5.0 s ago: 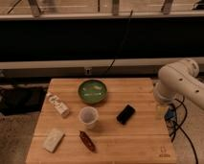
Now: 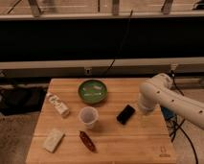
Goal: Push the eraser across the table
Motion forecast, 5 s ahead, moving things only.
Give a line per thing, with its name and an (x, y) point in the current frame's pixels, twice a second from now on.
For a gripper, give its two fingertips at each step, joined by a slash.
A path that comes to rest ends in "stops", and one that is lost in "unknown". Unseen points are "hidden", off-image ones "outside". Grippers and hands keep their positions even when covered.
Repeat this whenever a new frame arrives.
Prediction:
robot's right gripper: (144, 126)/(135, 105) (143, 126)/(135, 107) (143, 127)/(134, 107) (139, 122)/(136, 114) (136, 120)/(135, 118) (134, 121)/(133, 119) (132, 122)/(131, 120) (130, 122)/(129, 120) (127, 120)/(126, 119) (125, 118)/(124, 117) (124, 118)/(123, 116)

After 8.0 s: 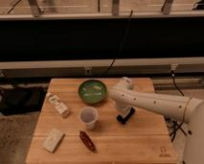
black rectangular eraser: (126, 115) (126, 115) (127, 114) (129, 114) (129, 114) (129, 113) (129, 113) (129, 112) (129, 108) (129, 106) (129, 104)
robot's right gripper: (123, 117)/(121, 116) (123, 117)/(122, 116) (125, 117)/(124, 116) (128, 115)/(127, 114) (130, 114)/(128, 113) (130, 115)/(129, 113) (130, 114)/(129, 113) (130, 114)/(129, 112) (130, 111)/(129, 110) (130, 107)/(129, 106) (130, 106)/(129, 105)

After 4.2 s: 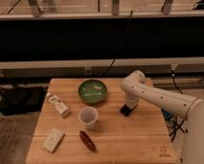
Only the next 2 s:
black rectangular eraser: (129, 107) (129, 105) (129, 103) (129, 102) (130, 101)
robot's right gripper: (130, 109)/(129, 107) (130, 107)/(129, 106) (130, 105)/(129, 104) (130, 104)/(129, 103) (131, 102)/(130, 101)

